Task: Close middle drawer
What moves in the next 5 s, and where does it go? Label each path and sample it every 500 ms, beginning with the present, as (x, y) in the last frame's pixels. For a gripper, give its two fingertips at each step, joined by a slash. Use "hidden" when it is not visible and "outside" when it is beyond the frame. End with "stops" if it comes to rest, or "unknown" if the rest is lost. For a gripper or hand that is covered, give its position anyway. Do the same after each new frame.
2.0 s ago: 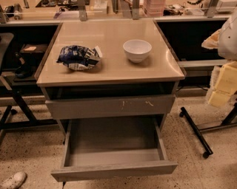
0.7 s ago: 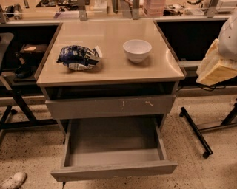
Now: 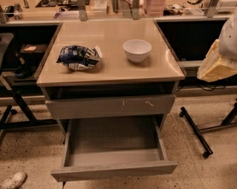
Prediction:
robot gripper: (199, 72)/(199, 77) (192, 93)/(192, 99) (179, 129)/(180, 135) (171, 154)/(171, 160) (168, 161)/(168, 166) (163, 167)/(163, 173) (153, 174)/(153, 179) (147, 176)/(148, 181) (143, 175)/(144, 179) (142, 173)/(143, 178) (141, 169)/(142, 174)

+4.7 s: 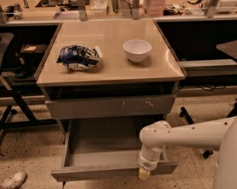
grey wooden drawer: (113, 142) (113, 141) (113, 139) (113, 139) (113, 139) (113, 134) (112, 128) (112, 123) stops
robot gripper: (141, 173)/(142, 178) (141, 168)/(141, 172) (140, 162)/(141, 167) (140, 162)/(140, 167) (140, 162)/(140, 167) (142, 152)/(137, 179) (143, 148)/(136, 182) (142, 151)/(138, 177) (141, 158)/(139, 170) (141, 160)/(141, 164) (140, 154)/(141, 158)

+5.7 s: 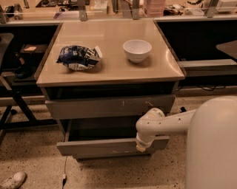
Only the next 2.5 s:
grey wooden drawer: (112, 122) (112, 119) (112, 117) (112, 117) (112, 114) (111, 110)
robot gripper: (139, 146)/(140, 150) (139, 141)/(139, 144) (139, 138)/(139, 142) (139, 138)/(139, 142) (139, 133)/(136, 149) (140, 127)/(134, 156)

